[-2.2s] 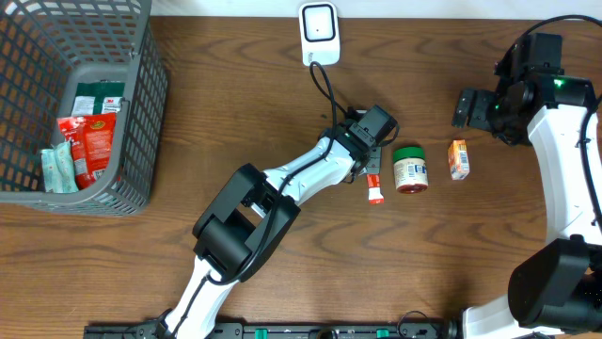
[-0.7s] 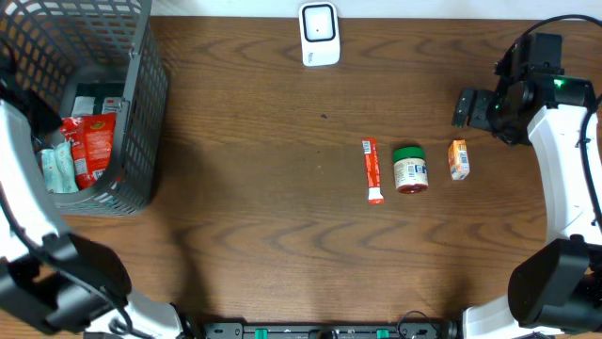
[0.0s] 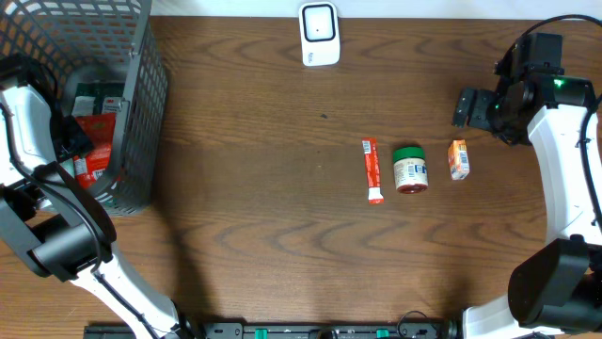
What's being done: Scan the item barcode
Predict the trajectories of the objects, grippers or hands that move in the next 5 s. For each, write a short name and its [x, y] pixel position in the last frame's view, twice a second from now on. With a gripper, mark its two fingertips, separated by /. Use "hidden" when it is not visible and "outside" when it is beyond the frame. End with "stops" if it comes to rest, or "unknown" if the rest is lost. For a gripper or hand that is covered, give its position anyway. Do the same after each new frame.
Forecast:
mint green wipes packet: [58, 169] hidden [33, 140] [52, 77] [253, 156] [312, 176] [316, 182] [316, 182] [316, 182] [320, 181] [338, 176]
robot's left gripper: [49, 172]/[79, 159] [63, 180]/[65, 179] outside/[1, 137] [70, 98]/[72, 96] [254, 149]/[256, 149] [310, 178]/[322, 178] [328, 153]/[330, 153] [321, 175]/[323, 176] [280, 153]/[286, 154] [290, 180]/[294, 180] [316, 180]/[320, 181]

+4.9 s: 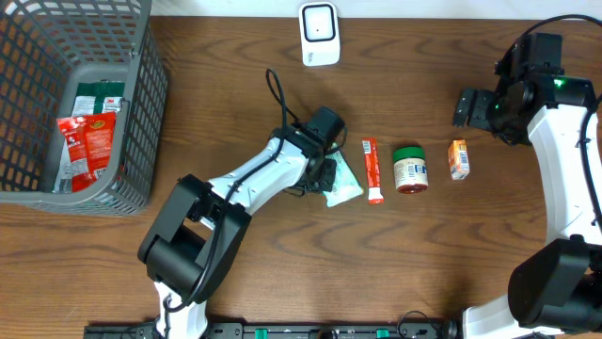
robot's left gripper: [312, 183]/[316, 183] [312, 174]/[315, 175] [322, 173]/[325, 174] [325, 170]/[329, 171] [322, 152]/[325, 152] [369, 153]/[371, 154] [370, 160]/[371, 161] [367, 161]/[368, 161] [363, 158]/[365, 158] [361, 156]/[363, 156] [373, 159]/[374, 159]

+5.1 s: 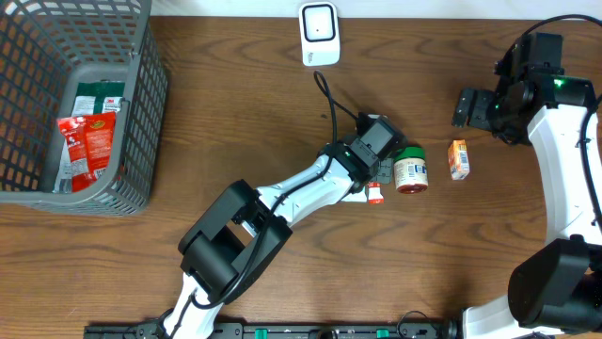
red snack bag: [90, 151] [90, 151] [90, 151] [90, 151] [90, 151] [90, 151] [90, 151] [90, 151] [90, 151] [88, 144] [72, 124]
robot's left gripper: [375, 160]/[376, 160] [365, 164]/[366, 164] [368, 162]/[369, 162] [364, 167]/[365, 167] [362, 165]/[364, 166] [234, 51]/[278, 53] outside/[44, 91] [32, 158]/[77, 131] [59, 168]/[99, 144] [88, 169]/[109, 155] [74, 139]/[79, 135]

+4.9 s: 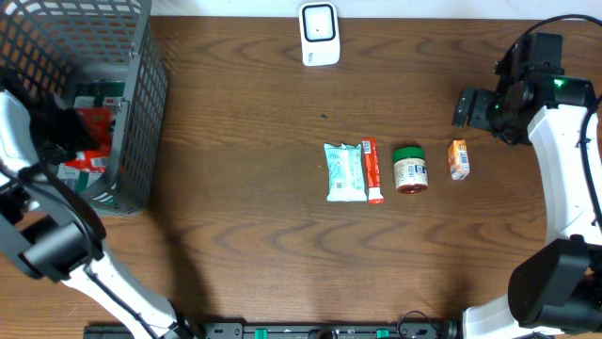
red snack bag: [86, 139] [19, 64] [163, 76] [280, 132] [289, 139] [297, 147] [301, 151] stops
robot's left gripper: [86, 150]/[91, 147] [5, 86]/[14, 80] [165, 98]/[174, 94] [273, 140]/[281, 139] [294, 156]/[308, 153] [298, 132]/[300, 132] [292, 175]/[293, 175] [299, 148]/[301, 148] [298, 154]/[302, 154] [171, 64]/[215, 56] [7, 110]/[60, 80]

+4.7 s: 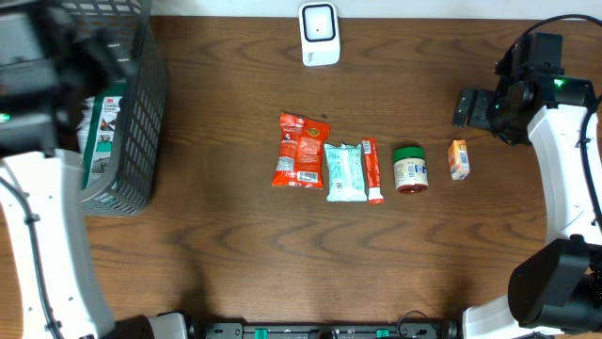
green and white 3M package: [89, 139] [89, 139] [89, 139] [89, 139] [89, 139] [89, 139] [89, 139] [91, 139] [78, 126] [41, 78] [157, 98]
robot's left gripper: [60, 74]/[116, 48] [26, 113]/[78, 92] [69, 136]/[116, 130] [86, 139]/[126, 134] [85, 139]/[127, 133] [85, 140]/[127, 130] [90, 147]/[131, 138] [95, 146]/[136, 138] [96, 130]/[99, 130] outside [160, 84]/[163, 83]

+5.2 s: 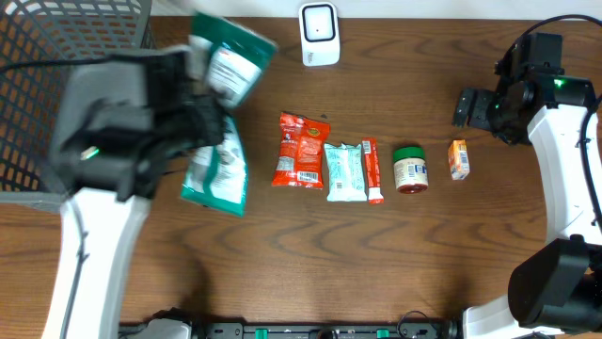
green and white 3M package: [222, 115] [249, 146] [257, 167] [245, 180] stops
robot's left gripper: [219, 113]/[222, 113] [255, 142]/[258, 141] [252, 158]/[254, 158] [238, 169]/[264, 163] [224, 138]/[259, 135] [210, 128]/[214, 128] [183, 131]/[225, 125] [182, 136]/[225, 131] stops
robot's right gripper: [457, 115]/[504, 128] [457, 115]/[504, 128] [457, 115]/[504, 128] [457, 115]/[504, 128] [457, 115]/[504, 128] [457, 115]/[504, 128] [457, 115]/[504, 128] [449, 119]/[492, 132] [486, 116]/[500, 119] [454, 127]/[509, 135] [420, 147]/[471, 150]

